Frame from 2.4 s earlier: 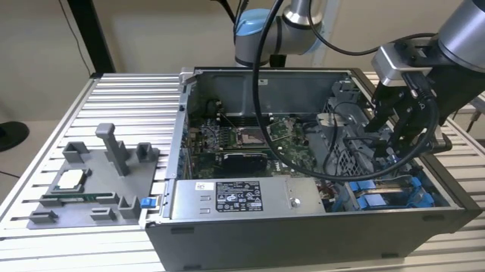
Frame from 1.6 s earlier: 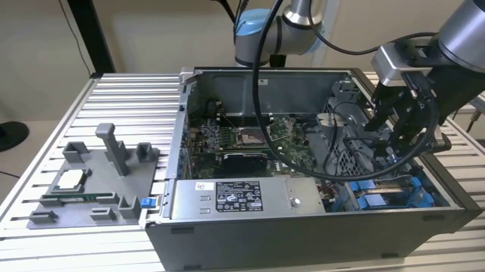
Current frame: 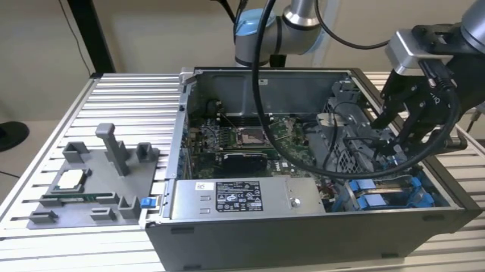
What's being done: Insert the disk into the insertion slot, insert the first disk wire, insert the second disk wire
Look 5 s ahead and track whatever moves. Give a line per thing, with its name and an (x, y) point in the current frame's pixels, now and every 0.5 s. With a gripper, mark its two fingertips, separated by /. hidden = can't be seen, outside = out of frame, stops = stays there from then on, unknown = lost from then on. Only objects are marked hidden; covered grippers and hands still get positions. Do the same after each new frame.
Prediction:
gripper: (375, 113)/(394, 160) (374, 112)/(391, 160) (374, 112)/(390, 160) (375, 113)/(391, 162) (375, 126)/(385, 154) (376, 142)/(376, 142) (376, 142)/(376, 142) (376, 142)/(376, 142) (377, 142)/(377, 142) (378, 146)/(378, 146) (382, 152)/(382, 152)

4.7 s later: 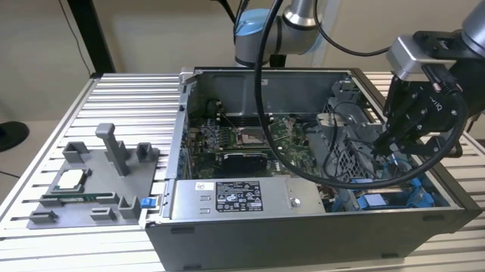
black disk cable: (365, 144) (367, 148) (370, 151) (373, 153) (375, 154) (378, 156) (380, 157) (376, 152) (373, 149) stops
gripper: (380, 148)/(380, 148) (384, 155)/(384, 155) (390, 163)/(390, 163) (396, 170)/(396, 170) (402, 174)/(402, 174) (407, 177)/(407, 177) (402, 173)/(402, 173) (397, 164)/(397, 164) (393, 157)/(393, 157) stops

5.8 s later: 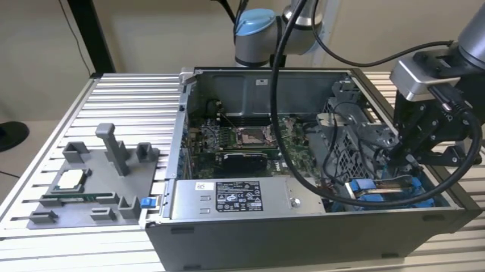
black disk cable: (376, 147) (379, 146) (382, 146) stops
gripper: (396, 159)/(396, 159) (400, 162)/(400, 162) (403, 164)/(403, 164) (405, 166)/(405, 166) (407, 167)/(407, 167) (407, 167)/(407, 167) (407, 167)/(407, 167) (406, 168)/(406, 168) (406, 169)/(406, 169) (405, 170)/(405, 170) (399, 172)/(399, 172)

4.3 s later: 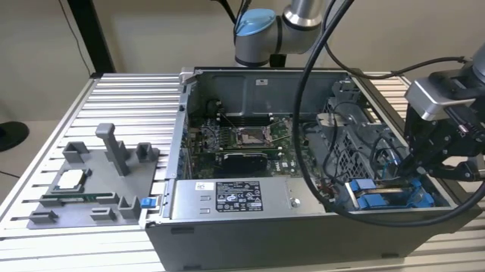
gripper: (406, 170)/(406, 170) (401, 171)/(401, 171) (399, 173)/(399, 173) (399, 174)/(399, 174) (399, 175)/(399, 175) (400, 175)/(400, 175) (400, 176)/(400, 176) (399, 176)/(399, 176) stops

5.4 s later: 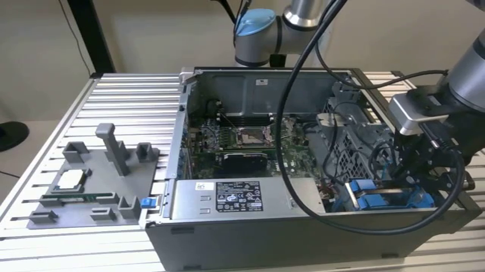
gripper: (397, 180)/(397, 180) (395, 182)/(395, 182) (391, 171)/(403, 191) (387, 154)/(415, 201) (392, 147)/(422, 195) (399, 137)/(431, 186) (406, 127)/(441, 176) (411, 119)/(449, 168) (415, 113)/(454, 163) (417, 110)/(457, 160) (418, 109)/(459, 158)

